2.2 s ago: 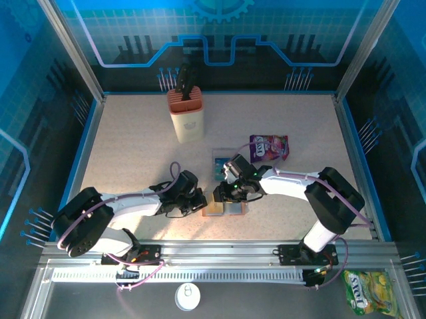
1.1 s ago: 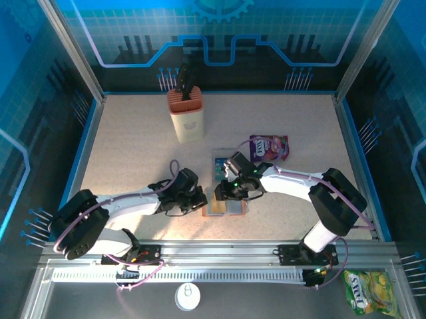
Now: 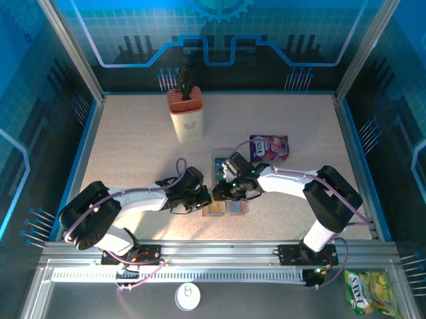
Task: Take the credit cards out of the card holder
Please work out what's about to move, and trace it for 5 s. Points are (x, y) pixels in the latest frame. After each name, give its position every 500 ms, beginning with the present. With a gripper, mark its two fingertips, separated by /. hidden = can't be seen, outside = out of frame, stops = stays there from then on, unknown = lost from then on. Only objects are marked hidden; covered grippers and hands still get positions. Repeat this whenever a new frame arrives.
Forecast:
gold credit card: (218, 202) (219, 202) (220, 202) (220, 202) (220, 202) (220, 202) (220, 202) (220, 202) (220, 201) (223, 200) (229, 194)
robot's right gripper: (215, 199)/(222, 199) (217, 201)/(223, 202) (218, 200)/(225, 200) (220, 201)/(226, 201) (222, 202)/(228, 203) (221, 203)/(228, 204) (222, 203)/(229, 204) (221, 202)/(226, 203) (223, 203)/(225, 203) (227, 200)/(228, 200) (234, 198)/(234, 198)

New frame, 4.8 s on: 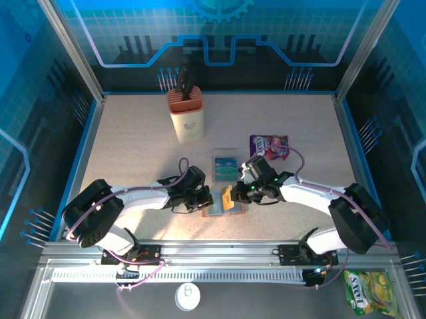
gold credit card: (228, 198) (230, 188) (231, 178) (230, 168) (228, 155) (226, 147) (225, 151) stops
robot's left gripper: (211, 204)/(211, 204) (210, 203)/(210, 203) (208, 200)/(208, 200) (204, 201)/(204, 201) (200, 202)/(200, 202) (198, 200)/(199, 200) stops
robot's right gripper: (231, 199)/(231, 199) (235, 192)/(236, 192) (236, 176)/(236, 176) (236, 166)/(236, 166) (233, 152)/(233, 152) (229, 145)/(229, 145) (229, 151)/(229, 149) (227, 143)/(227, 139) (223, 144)/(224, 139) (221, 148)/(223, 143) (223, 145)/(226, 139)

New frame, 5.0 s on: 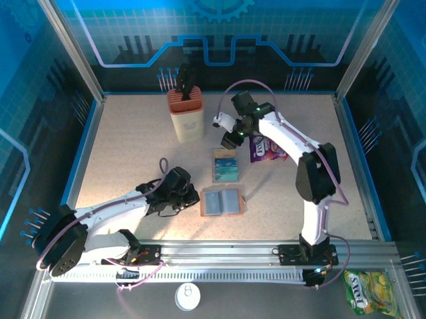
robot's left gripper: (196, 199)/(197, 199) (200, 197)/(200, 197) (200, 204)/(200, 204) (201, 206)/(201, 206) (200, 208)/(200, 208) (199, 207)/(199, 207) (199, 207)/(199, 207) (199, 207)/(199, 207) (198, 206)/(198, 206) (204, 200)/(205, 199) (206, 202)/(210, 200)
robot's right gripper: (223, 145)/(226, 139) (222, 166)/(227, 164) (221, 192)/(226, 191) (217, 200)/(223, 200) (213, 203)/(220, 203) (206, 202)/(214, 202) (209, 203)/(216, 203) (211, 204)/(219, 203) stops

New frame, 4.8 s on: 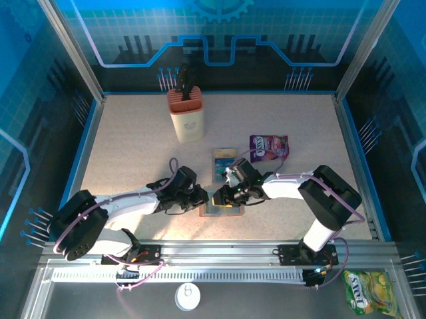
robot's left gripper: (205, 201)/(207, 200) (206, 204)/(211, 201) (210, 202)/(213, 201) (216, 198)/(218, 196) (227, 199)/(231, 197) (228, 200)/(235, 197) (229, 199)/(236, 196) (215, 193)/(219, 191) (207, 201)/(207, 201) (206, 203)/(206, 203) (205, 204)/(205, 204)
robot's right gripper: (214, 203)/(220, 204) (215, 203)/(220, 204) (216, 202)/(220, 204) (221, 195)/(227, 196) (231, 190)/(237, 191) (233, 191)/(240, 192) (234, 191)/(241, 192) (228, 196)/(234, 197) (218, 199)/(224, 199) (215, 202)/(221, 202) (213, 203)/(219, 204)

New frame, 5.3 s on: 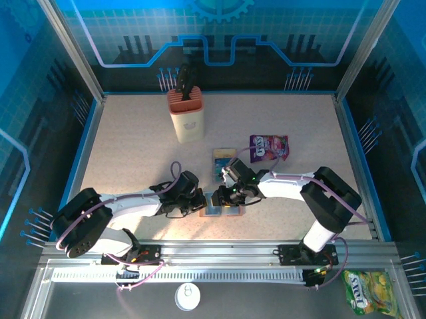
blue credit card: (212, 203) (213, 203) (215, 203) (216, 203) (217, 203) (217, 203) (218, 203) (218, 203) (218, 203) (218, 203) (221, 203)
robot's right gripper: (214, 204)/(220, 205) (212, 204)/(217, 204) (214, 204)/(220, 204) (215, 202)/(222, 202) (217, 202)/(224, 202) (218, 202)/(224, 202) (221, 203)/(227, 204) (220, 201)/(226, 202) (218, 203)/(224, 204) (220, 203)/(225, 204) (223, 202)/(229, 202)

